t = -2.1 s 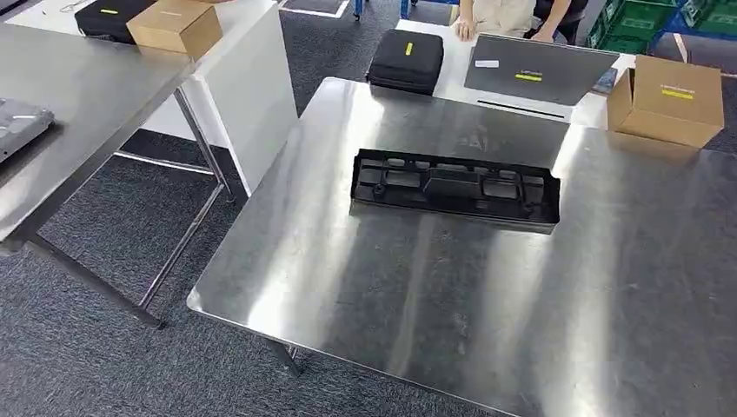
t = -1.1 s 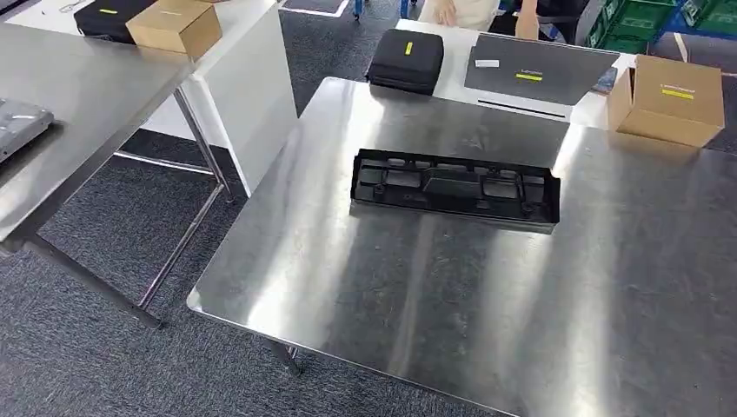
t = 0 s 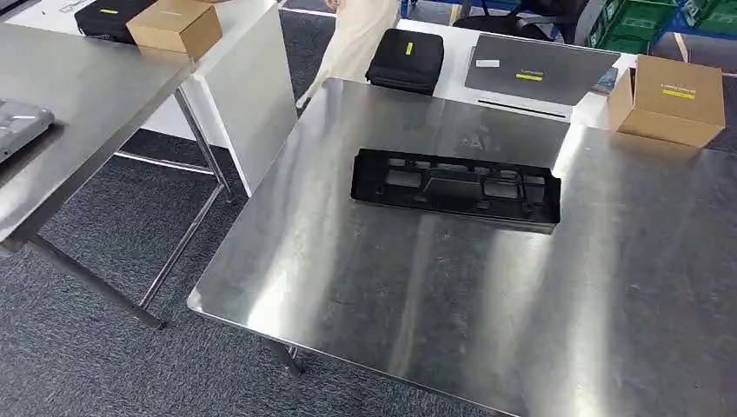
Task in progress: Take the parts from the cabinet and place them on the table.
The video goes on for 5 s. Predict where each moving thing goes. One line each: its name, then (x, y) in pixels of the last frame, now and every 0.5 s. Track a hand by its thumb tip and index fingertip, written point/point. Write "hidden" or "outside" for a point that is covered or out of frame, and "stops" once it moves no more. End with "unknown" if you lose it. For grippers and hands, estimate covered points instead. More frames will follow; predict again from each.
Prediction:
black plastic license plate holder: (456, 187) (449, 189) (434, 182) (384, 128) (326, 62) (202, 102) (79, 141) hidden hidden hidden hidden
human hand on the left: (339, 6)/(334, 10) (313, 23)/(310, 30) (298, 25)/(293, 33) (262, 19)/(252, 30) (221, 10)/(205, 25) (145, 67)/(132, 82) (69, 124)/(60, 140) (10, 161)/(3, 180) outside outside outside
human hand on the right: outside (341, 79)/(344, 89) (331, 130)/(338, 140) outside outside outside outside outside outside outside outside

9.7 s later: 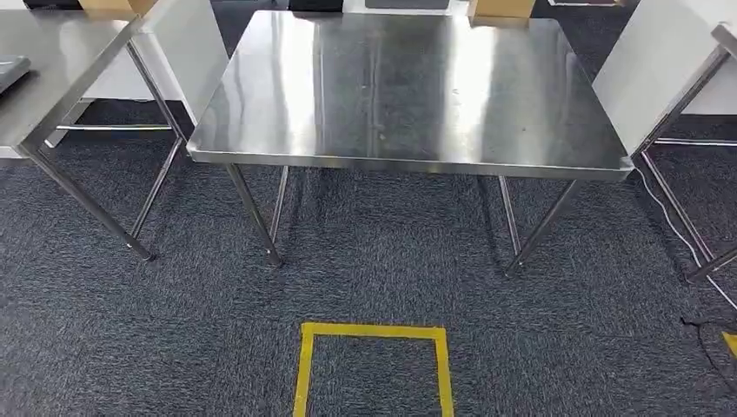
human hand on the left: outside (77, 175)/(84, 184) (168, 69)/(173, 79) outside outside outside outside outside outside outside outside

